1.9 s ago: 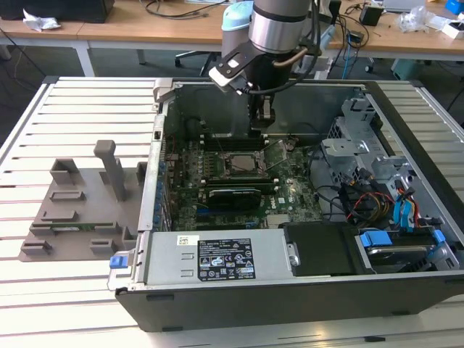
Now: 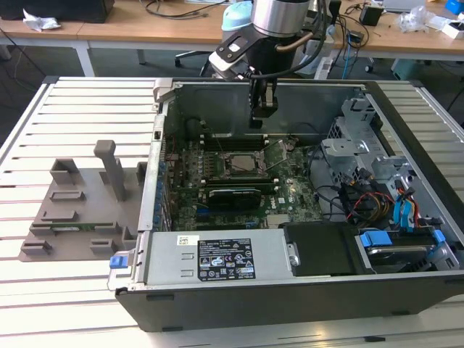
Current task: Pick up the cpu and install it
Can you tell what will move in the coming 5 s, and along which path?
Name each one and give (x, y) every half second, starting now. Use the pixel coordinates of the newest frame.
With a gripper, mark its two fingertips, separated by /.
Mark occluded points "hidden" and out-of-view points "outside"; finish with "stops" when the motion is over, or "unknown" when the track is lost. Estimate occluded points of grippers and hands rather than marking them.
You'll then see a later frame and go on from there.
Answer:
gripper: (254, 127)/(254, 127) (256, 127)/(256, 127) (259, 127)/(259, 127) (262, 127)/(262, 127) (264, 127)/(264, 127) (267, 127)/(267, 127) (269, 127)/(269, 127) (270, 127)/(270, 127) (273, 128)/(273, 128) (276, 127)/(275, 127) (281, 128)/(281, 128)

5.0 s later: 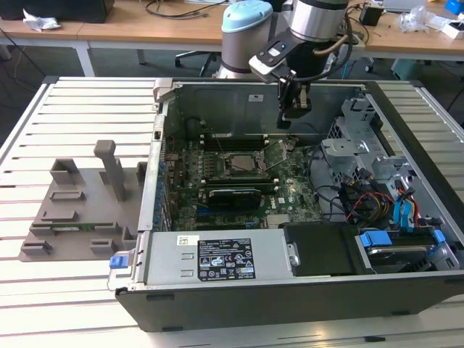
gripper: (281, 128)/(281, 128) (285, 128)/(285, 128) (289, 128)/(289, 128) (295, 128)/(295, 128) (303, 137)/(303, 137) (302, 139)/(302, 139) (302, 141)/(302, 141) (301, 142)/(301, 142) (300, 144)/(299, 144) (295, 146)/(295, 146) (291, 147)/(291, 147)

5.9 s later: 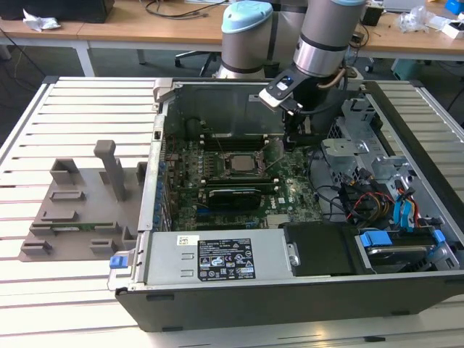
metal CPU socket cover: (273, 154) (271, 153) (269, 152) (268, 152) (266, 151) (264, 150) (262, 150) (261, 150) (260, 150) (259, 151) (256, 152)
gripper: (287, 147)/(286, 147) (284, 147)/(284, 147) (283, 148)/(283, 147) (282, 148)/(282, 147) (280, 148)/(280, 147) (278, 148)/(278, 147) (275, 148)/(275, 147) (273, 148)/(273, 147) (271, 148)/(271, 148) (270, 148)/(270, 148) (268, 148)/(268, 148)

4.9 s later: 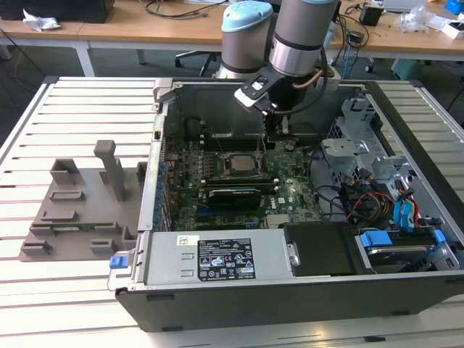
metal CPU socket cover: (258, 151) (249, 159) (244, 163) stops
gripper: (268, 148)/(268, 148) (266, 148)/(266, 148) (263, 148)/(263, 148) (261, 148)/(261, 148) (259, 148)/(259, 148) (258, 148)/(258, 148) (255, 149)/(255, 149) (253, 150)/(253, 150) (250, 153)/(250, 153) stops

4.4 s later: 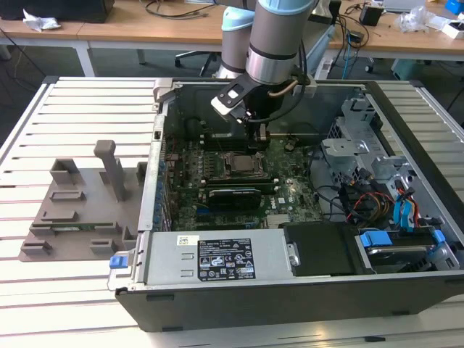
gripper: (249, 153)/(249, 153) (249, 154)/(249, 154) (248, 155)/(248, 155) (244, 157)/(244, 157) (237, 159)/(237, 159) (234, 160)/(234, 160) (232, 161)/(232, 161) (232, 162)/(232, 162) (237, 162)/(237, 161) (238, 158)/(238, 158) (241, 157)/(241, 157)

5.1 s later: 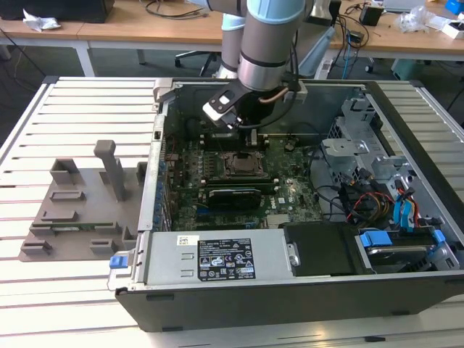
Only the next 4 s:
gripper: (242, 157)/(242, 157) (249, 157)/(249, 157) (251, 156)/(251, 156) (252, 155)/(252, 154) (252, 151)/(252, 151) (253, 148)/(253, 148) (254, 144)/(254, 144) stops

